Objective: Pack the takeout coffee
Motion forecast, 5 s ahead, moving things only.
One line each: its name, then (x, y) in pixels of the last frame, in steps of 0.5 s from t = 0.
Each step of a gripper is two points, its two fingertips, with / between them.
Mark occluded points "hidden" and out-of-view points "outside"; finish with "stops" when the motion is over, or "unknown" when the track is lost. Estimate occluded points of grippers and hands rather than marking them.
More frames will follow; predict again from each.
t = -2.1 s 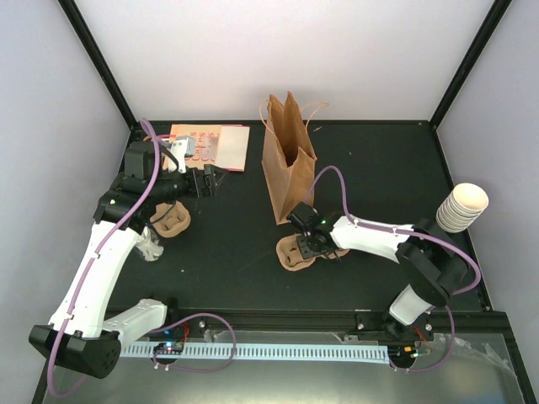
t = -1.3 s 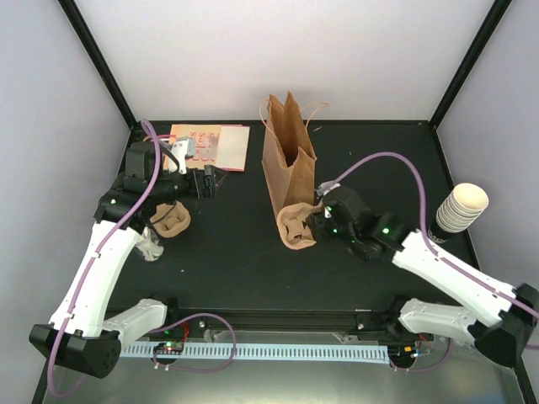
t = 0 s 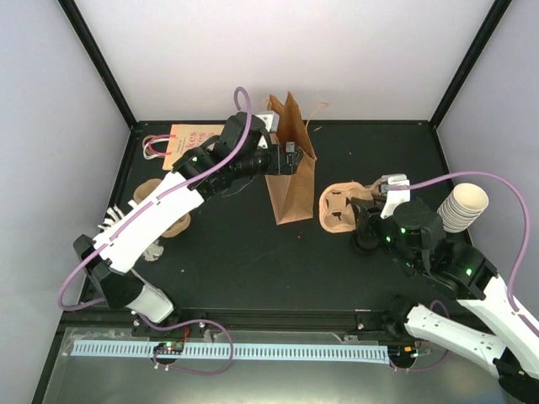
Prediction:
brown paper bag: (289, 164) (289, 164) (289, 164) (279, 171) (266, 189) (265, 207) (269, 214) (269, 209) (271, 208) (273, 212) (275, 213)
brown pulp cup carrier: (354, 205) (360, 206) (360, 206) (357, 205) (355, 202) (346, 201) (325, 202) (302, 201) (285, 207) (286, 224) (287, 232)
left gripper: (302, 151)/(298, 163) (294, 151)/(289, 164) (281, 148)/(275, 156) (274, 156)/(268, 161) (256, 181)/(251, 184) (246, 212)/(241, 215) (248, 224)/(242, 227) (243, 224)/(238, 227) (241, 224)/(236, 227) (242, 225)/(237, 228) (245, 227)/(240, 231)
right gripper: (350, 199)/(354, 208) (356, 201)/(360, 210) (356, 201)/(360, 210) (352, 201)/(356, 209) (348, 197)/(351, 204) (340, 196)/(341, 202) (323, 197)/(323, 203) (304, 197)/(303, 202) (288, 202)/(288, 207) (286, 217)/(286, 222) (288, 225)/(288, 230)

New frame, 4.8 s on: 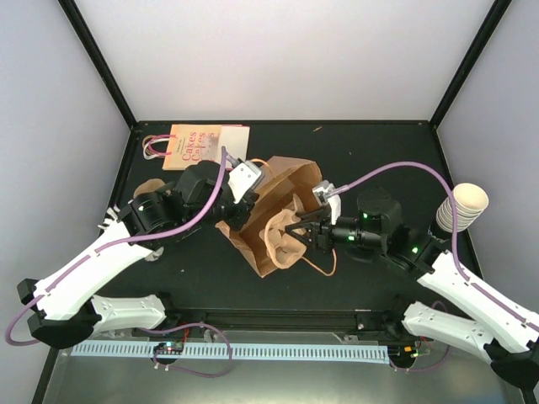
brown paper bag: (274, 214) (276, 215) (279, 221) (285, 230) (289, 231) (291, 231) (293, 232) (292, 234) (297, 234) (304, 233) (305, 239)
left gripper: (243, 226)/(237, 229) (249, 229)/(244, 233) (253, 231)/(248, 235) (256, 231)/(251, 234) (258, 232)/(253, 236) (258, 233)/(253, 236) (260, 235)/(255, 238) (262, 236)/(257, 240) (263, 237)/(258, 240) (267, 236)/(262, 240) (269, 234)/(264, 239)
right gripper: (286, 226)/(286, 231) (289, 223)/(290, 229) (285, 224)/(287, 230) (282, 230)/(285, 236) (281, 240)/(285, 246) (281, 237)/(285, 245) (279, 237)/(283, 245) (278, 237)/(281, 246) (279, 234)/(282, 243) (283, 230)/(287, 239) (286, 234)/(289, 243)

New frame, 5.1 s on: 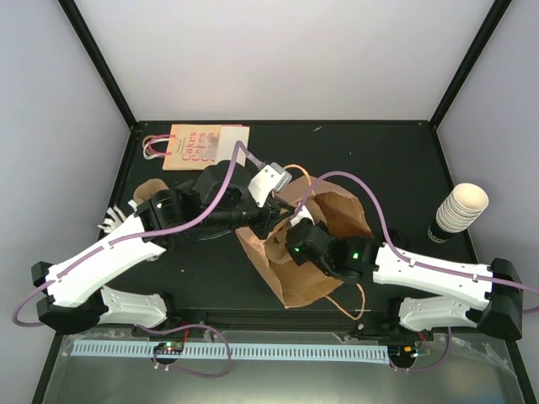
brown paper bag: (304, 242) (306, 254) (306, 257) (306, 260) (306, 260) (305, 260) (302, 257) (296, 251) (290, 247) stops
brown pulp cup carrier: (294, 233) (296, 262) (297, 263) (298, 265) (297, 265) (296, 265) (294, 267) (292, 266) stops
left gripper: (269, 234)/(264, 238) (289, 221)/(280, 227) (271, 207)/(265, 214) (254, 194)/(249, 201) (254, 213)/(250, 221) (255, 231)/(251, 240) (256, 239)/(253, 247) (257, 236)/(252, 245) (256, 235)/(251, 245) (255, 230)/(250, 241) (254, 224)/(248, 236)
right gripper: (286, 236)/(290, 245) (290, 262)/(297, 273) (290, 264)/(298, 276) (291, 266)/(298, 278) (290, 266)/(298, 278) (289, 266)/(297, 278) (285, 267)/(293, 279) (280, 270)/(290, 283) (276, 271)/(287, 284) (273, 270)/(284, 284) (270, 270)/(281, 284)

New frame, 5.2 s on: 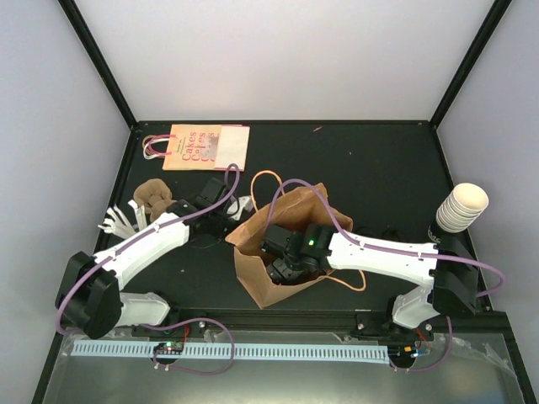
brown paper bag: (288, 246) (288, 246) (288, 246) (288, 246) (288, 246) (288, 246) (286, 246) (280, 239) (271, 223) (270, 219) (274, 227)
brown pulp cup carrier: (289, 265) (289, 265) (289, 265) (289, 265) (289, 265) (289, 264) (288, 262) hidden (256, 219) (259, 221) (264, 225)
left gripper: (253, 221)/(248, 233) (253, 217)/(247, 228) (258, 213)/(253, 221) (264, 209)/(249, 220) (264, 214)/(234, 232) (255, 222)/(231, 237) (241, 227)/(230, 235) (234, 228)/(228, 232) (231, 221)/(226, 226) (229, 223)/(224, 227) (229, 235)/(224, 238)
right gripper: (269, 269)/(280, 284) (269, 269)/(280, 284) (269, 269)/(280, 284) (269, 268)/(280, 284) (269, 268)/(280, 284) (271, 265)/(282, 281) (275, 254)/(288, 273) (285, 238)/(298, 259) (302, 221)/(312, 244) (313, 222)/(322, 245) (317, 236)/(324, 256)

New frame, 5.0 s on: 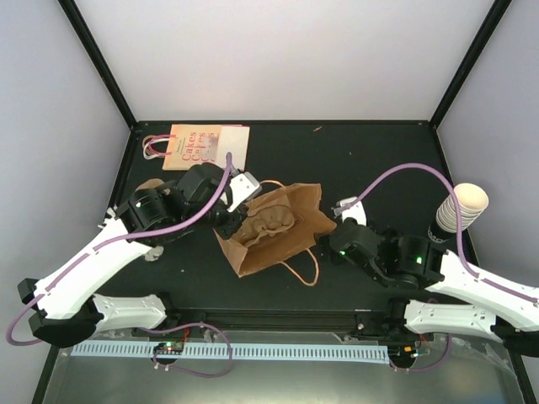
brown paper bag: (274, 227) (281, 242) (281, 245) (284, 242) (287, 238) (288, 238) (290, 238) (291, 237) (292, 235) stops
brown pulp cup carrier: (264, 225) (269, 227) (274, 231) (279, 230) (282, 230) (281, 232) (283, 225) (283, 222) (283, 219) stops
left gripper: (229, 235)/(224, 238) (233, 253)/(228, 257) (236, 259)/(231, 263) (237, 255)/(232, 259) (238, 250)/(233, 254) stops
right gripper: (318, 237)/(324, 256) (313, 268)/(319, 283) (311, 264)/(319, 279) (317, 249)/(328, 266) (312, 242)/(325, 262) (285, 256)/(299, 277) (286, 269)/(297, 286) (289, 271)/(299, 288) (293, 271)/(302, 287) stops

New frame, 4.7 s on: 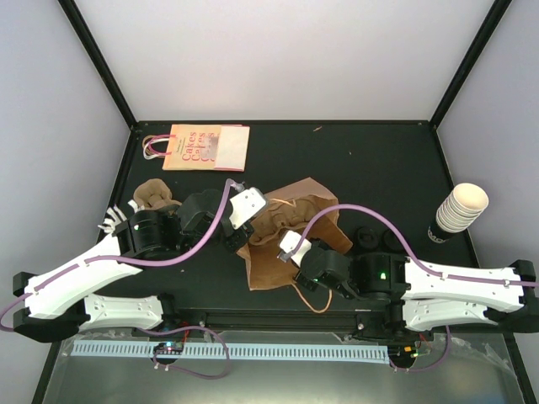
left gripper: (237, 248)/(232, 252) (236, 247)/(231, 251) (236, 247)/(231, 251) (240, 250)/(235, 254) (243, 252)/(237, 256) (244, 249)/(239, 253) (245, 246)/(240, 251) (251, 245)/(246, 249) (252, 247)/(247, 251) (252, 249)/(247, 253) (250, 254)/(245, 258)
right gripper: (294, 272)/(303, 288) (294, 275)/(302, 291) (291, 284)/(297, 300) (291, 275)/(298, 291) (287, 265)/(296, 281) (282, 258)/(291, 275) (277, 252)/(287, 270) (277, 244)/(285, 263) (275, 242)/(283, 260) (278, 238)/(286, 257) (279, 237)/(285, 255)

